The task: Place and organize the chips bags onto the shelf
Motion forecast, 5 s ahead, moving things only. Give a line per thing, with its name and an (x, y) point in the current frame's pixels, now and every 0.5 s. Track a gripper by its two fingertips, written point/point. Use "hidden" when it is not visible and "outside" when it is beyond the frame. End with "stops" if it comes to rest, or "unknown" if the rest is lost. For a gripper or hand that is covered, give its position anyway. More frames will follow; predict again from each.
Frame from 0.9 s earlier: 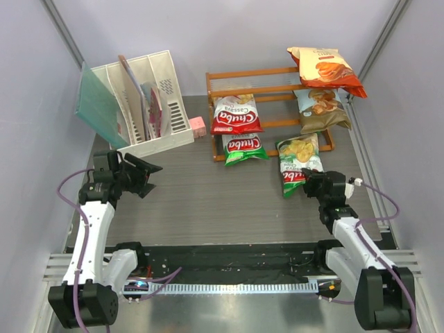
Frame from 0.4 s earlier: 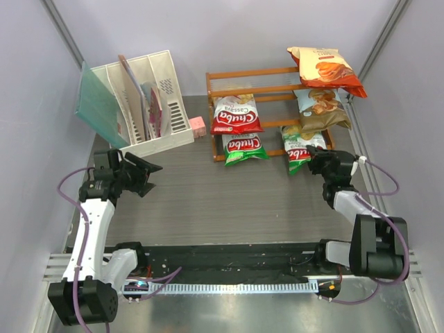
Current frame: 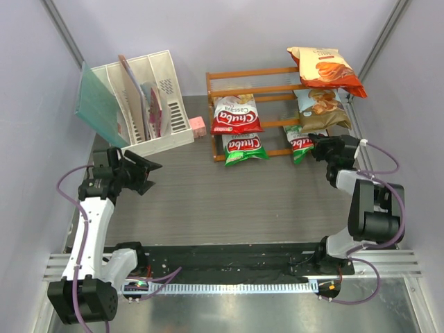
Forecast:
robot's left gripper: (154, 181)/(160, 165) (153, 179)/(159, 164) (151, 178)/(158, 163) (150, 179)/(157, 164) (149, 170)/(157, 155) (151, 171)/(159, 157) (150, 172)/(159, 157) (150, 174)/(159, 160) (151, 177)/(160, 163) (156, 176)/(168, 164) (157, 185)/(171, 173)
robot's right gripper: (310, 136)/(310, 140) (311, 134)/(310, 138) (311, 133)/(308, 146) (306, 144)/(304, 161) (302, 163)/(307, 182) (302, 159)/(307, 173) (302, 152)/(307, 163) (302, 144)/(307, 157) (302, 157)/(309, 172) (291, 170)/(302, 182) (261, 159)/(277, 164)

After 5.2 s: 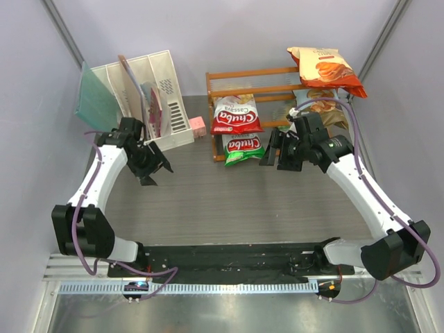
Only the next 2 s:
robot's left gripper: (158, 183)/(172, 171) (168, 180)/(183, 169) (167, 180)/(181, 169) (172, 187)/(187, 177) (175, 185)/(190, 175)
robot's right gripper: (261, 163)/(278, 167) (252, 145)/(268, 149) (247, 139)/(263, 143) (243, 148)/(258, 152) (255, 148)/(270, 154)

